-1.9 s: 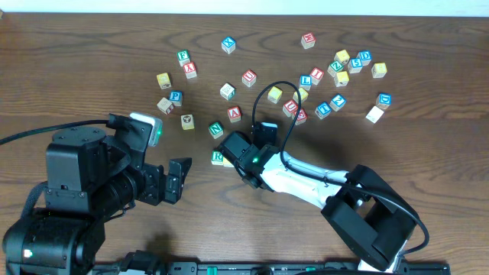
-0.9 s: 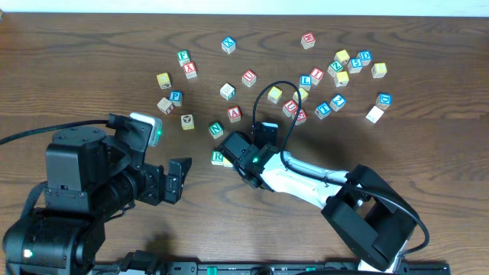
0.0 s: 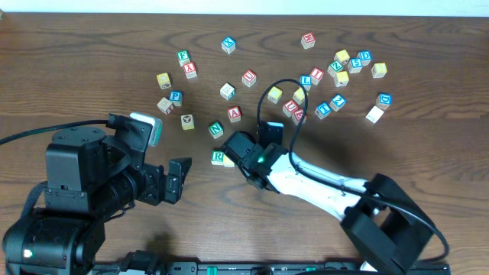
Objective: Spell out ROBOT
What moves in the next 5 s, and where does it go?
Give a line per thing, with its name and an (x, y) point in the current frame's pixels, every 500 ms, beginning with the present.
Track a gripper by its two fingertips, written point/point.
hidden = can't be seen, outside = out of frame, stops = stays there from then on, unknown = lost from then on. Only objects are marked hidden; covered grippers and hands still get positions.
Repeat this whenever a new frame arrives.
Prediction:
robot's right gripper: (263, 158)/(276, 160) (273, 153)/(275, 154) (287, 154)/(287, 154) (286, 159)/(286, 159) (279, 160)/(279, 160) (272, 153)/(272, 153) (259, 152)/(259, 152) (255, 156)/(255, 156) (252, 158)/(252, 158) (250, 159)/(250, 159) (254, 148)/(254, 148)

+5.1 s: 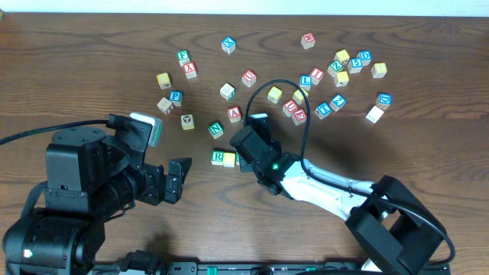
robot's right gripper: (253, 146)/(253, 146) (252, 142)/(252, 142) (248, 142)/(248, 142) (246, 145)/(246, 145) (245, 147)/(245, 147) (245, 147)/(245, 147) (260, 148)/(260, 148) (255, 152)/(255, 152) (250, 154)/(250, 154) (247, 153)/(247, 153) (250, 157)/(250, 157)

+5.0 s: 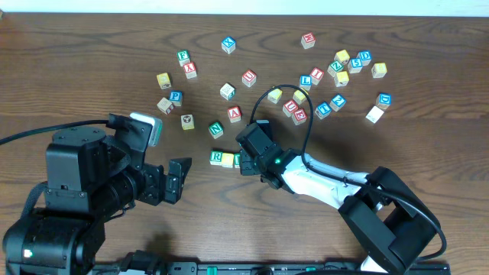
robot's right gripper: (250, 157)/(250, 157) (246, 160)/(246, 160) (247, 160)/(247, 160) (242, 165)/(242, 165) (246, 164)/(246, 164) (277, 150)/(277, 150) (284, 105)/(290, 105) (309, 77)/(334, 84) (294, 75)/(315, 89) (290, 85)/(309, 99) (298, 85)/(316, 101)

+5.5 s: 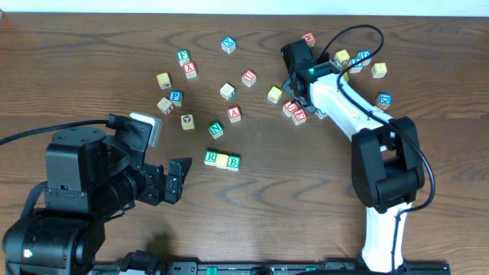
robot's right gripper: (296, 85)/(313, 101) (298, 88)/(312, 100) (302, 94)/(308, 99) (303, 94)/(307, 98) (304, 81)/(309, 85) (301, 96)/(308, 97) (272, 151)/(279, 151) (262, 165)/(269, 165) (258, 164)/(265, 165) (254, 165)/(261, 165) (250, 164)/(257, 165)

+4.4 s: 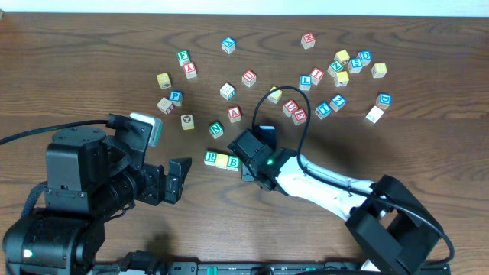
robot's right gripper: (255, 165)/(261, 165) (251, 164)/(257, 164) (250, 165)/(256, 165) (247, 166)/(259, 166) (246, 166)/(260, 166) (247, 164)/(262, 164) (247, 163)/(262, 162) (246, 149)/(261, 149) (273, 147)/(273, 147) (271, 168)/(271, 168) (262, 170)/(262, 170)

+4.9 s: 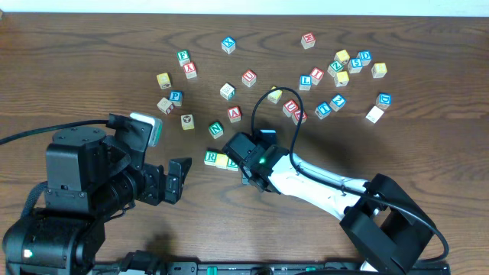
robot's right gripper: (263, 171)/(263, 171) (258, 166)/(258, 166) (253, 164)/(253, 164) (260, 166)/(260, 166) (285, 145)/(289, 145) (288, 96)/(312, 96) (330, 105)/(351, 103) (322, 111)/(339, 105) (320, 113)/(336, 107) (315, 113)/(329, 107) (315, 111)/(328, 106)

